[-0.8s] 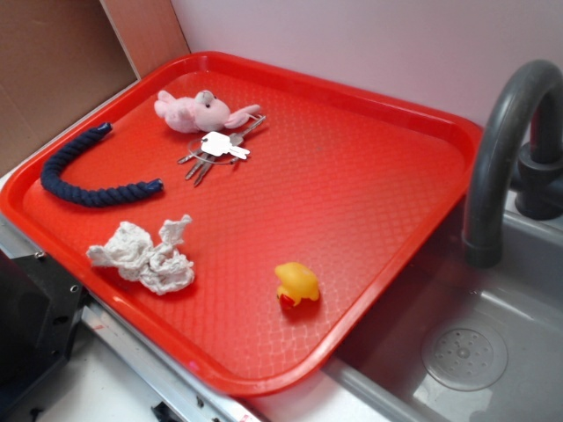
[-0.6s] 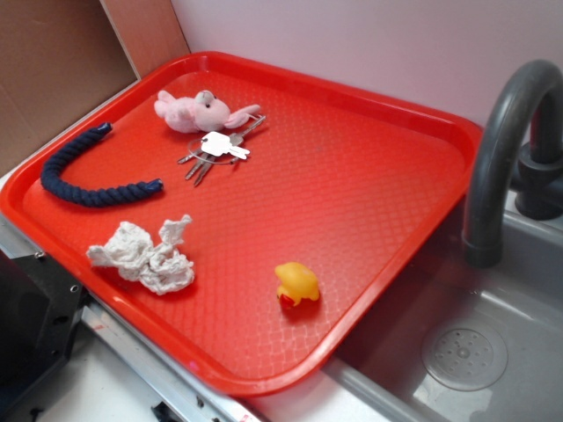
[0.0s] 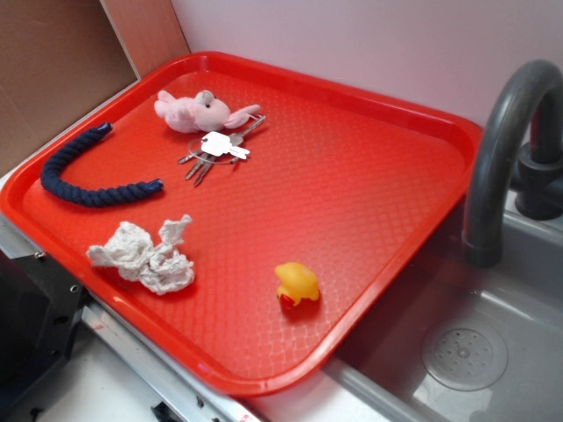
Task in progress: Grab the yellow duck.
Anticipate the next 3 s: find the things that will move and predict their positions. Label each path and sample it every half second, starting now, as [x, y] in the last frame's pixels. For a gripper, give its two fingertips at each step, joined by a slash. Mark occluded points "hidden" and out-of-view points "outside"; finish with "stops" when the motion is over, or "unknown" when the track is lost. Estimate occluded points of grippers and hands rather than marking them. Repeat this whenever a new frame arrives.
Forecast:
robot's right gripper: outside [121, 37]/[78, 95] [220, 126]/[174, 188] [282, 210]/[246, 272] [297, 252]/[262, 312] [317, 279]/[280, 337] [317, 286]/[292, 331]

